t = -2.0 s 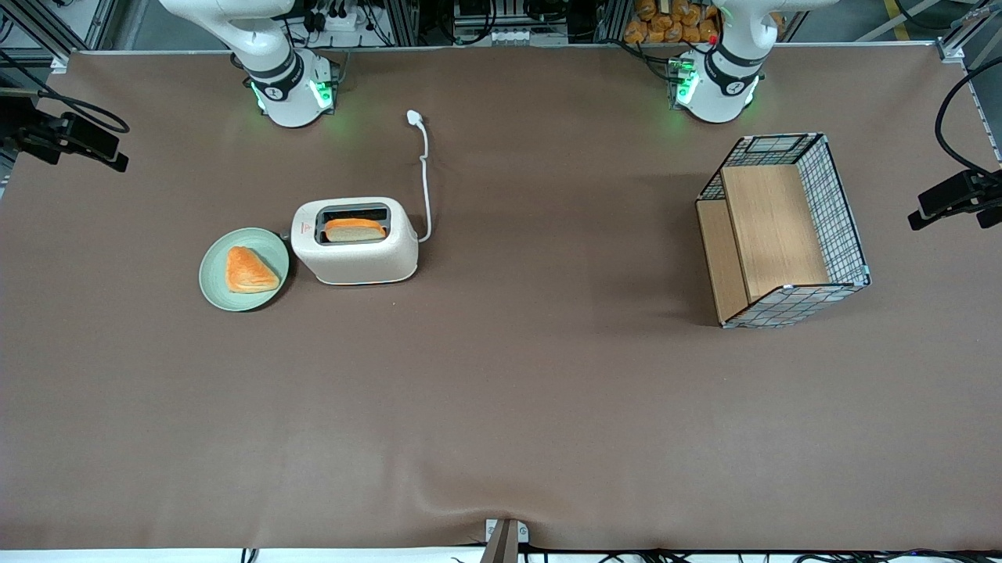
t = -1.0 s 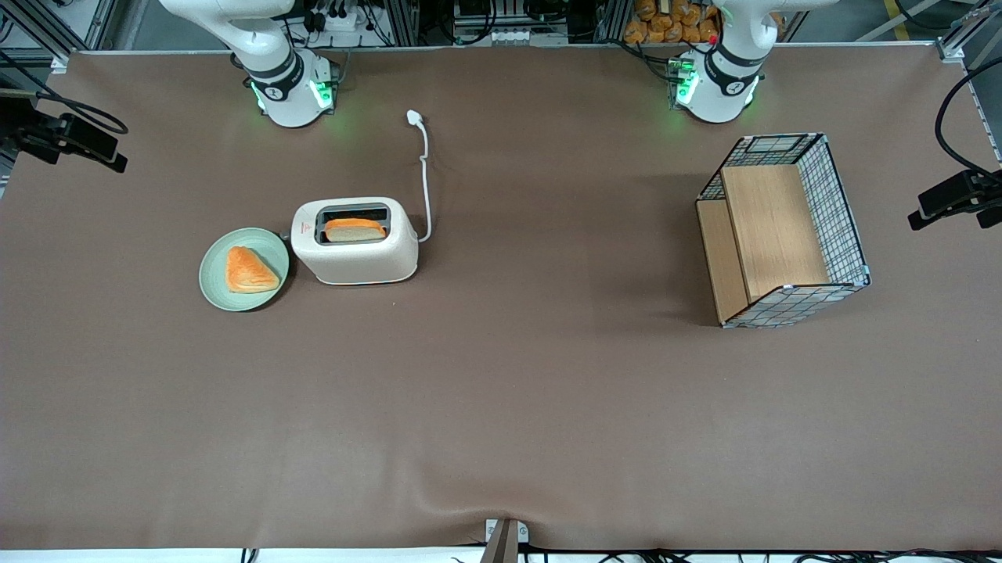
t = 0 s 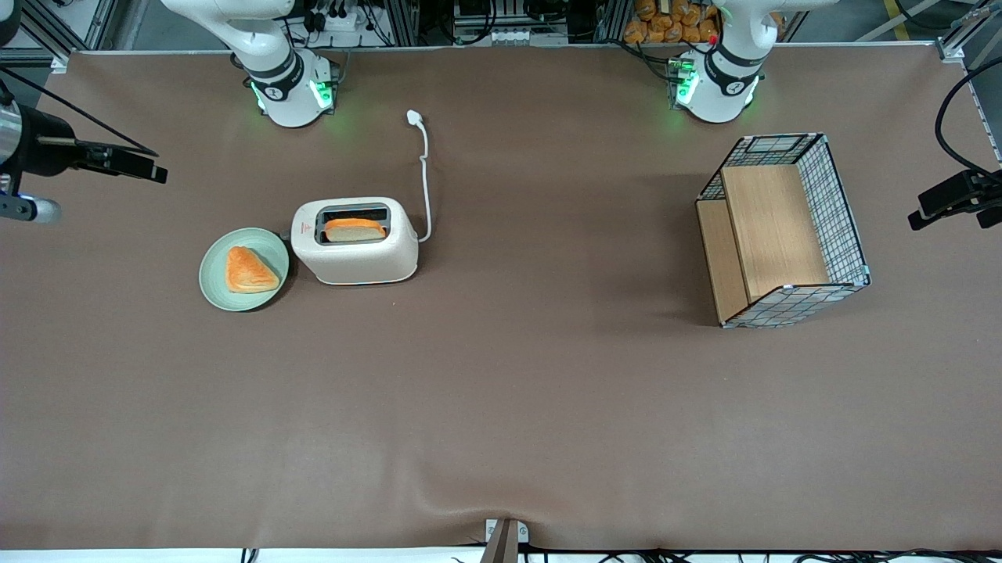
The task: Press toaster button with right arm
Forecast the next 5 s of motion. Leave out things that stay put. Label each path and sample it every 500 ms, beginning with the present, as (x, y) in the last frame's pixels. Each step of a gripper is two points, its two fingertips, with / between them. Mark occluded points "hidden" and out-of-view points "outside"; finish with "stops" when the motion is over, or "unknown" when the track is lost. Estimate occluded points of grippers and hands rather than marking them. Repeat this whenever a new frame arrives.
gripper: (117, 169)/(164, 176) (149, 183)/(193, 191) (182, 196)/(223, 203) (216, 207)/(238, 210) (236, 218)/(237, 218) (252, 220)/(252, 220) (268, 221)/(268, 221) (276, 225)/(276, 225) (281, 235)/(281, 235) stops

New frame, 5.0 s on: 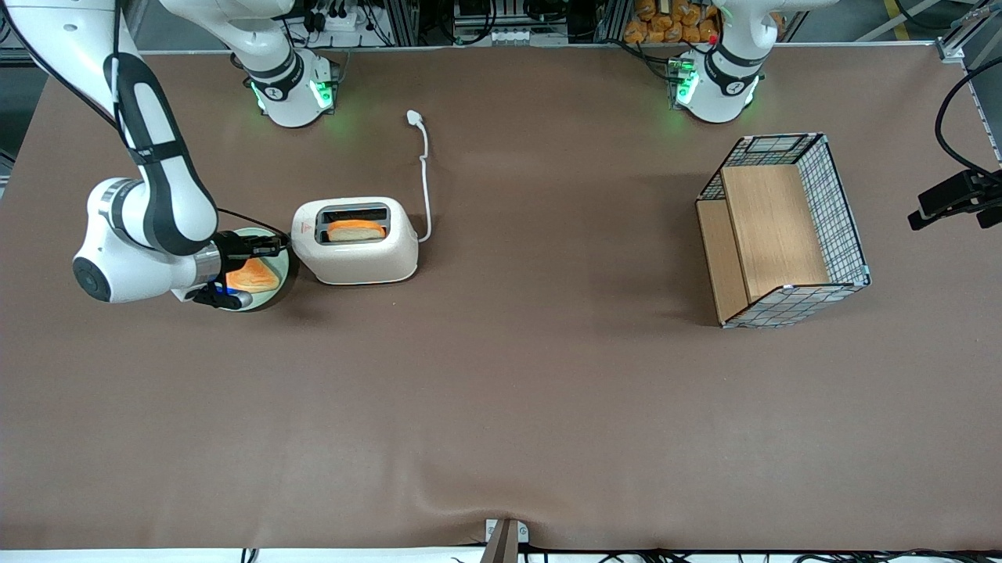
gripper: (284, 239)/(285, 239) (290, 245)/(291, 245) (292, 246)/(292, 246) (289, 246)/(289, 246) (258, 257)/(273, 258) (195, 273)/(234, 274) (161, 279)/(211, 275) (119, 263)/(174, 259) (72, 235)/(128, 234) (43, 210)/(102, 208) (39, 206)/(100, 208)

